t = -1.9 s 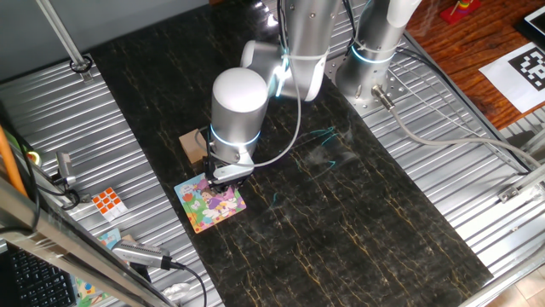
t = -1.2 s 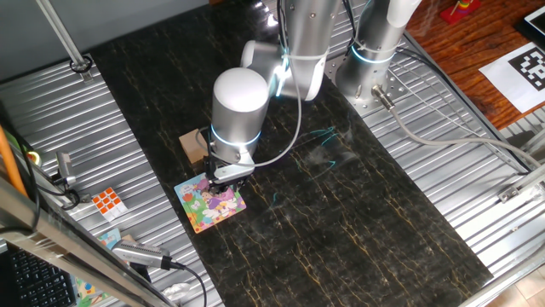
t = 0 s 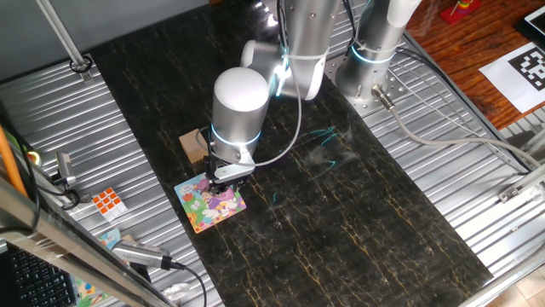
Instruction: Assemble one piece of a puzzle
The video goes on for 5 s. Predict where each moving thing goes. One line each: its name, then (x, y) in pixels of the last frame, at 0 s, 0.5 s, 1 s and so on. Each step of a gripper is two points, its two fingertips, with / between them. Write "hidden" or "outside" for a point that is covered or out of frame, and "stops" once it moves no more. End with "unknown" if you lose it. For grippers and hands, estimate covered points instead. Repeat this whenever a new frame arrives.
gripper: (233, 191)/(222, 195) (233, 191)/(222, 195) (236, 190)/(223, 194) (235, 187)/(228, 189) (231, 187)/(230, 187) (229, 189)/(229, 189) (229, 194)/(229, 194) (228, 194)/(228, 194) stops

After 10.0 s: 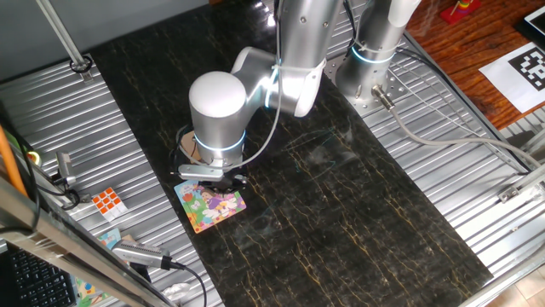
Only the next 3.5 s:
gripper: (224, 196)/(224, 196) (224, 197)/(224, 197) (228, 196)/(228, 196) (229, 196)/(229, 196) (227, 182)/(227, 182) (229, 180)/(229, 180) (232, 178)/(232, 178) (235, 177)/(235, 177)

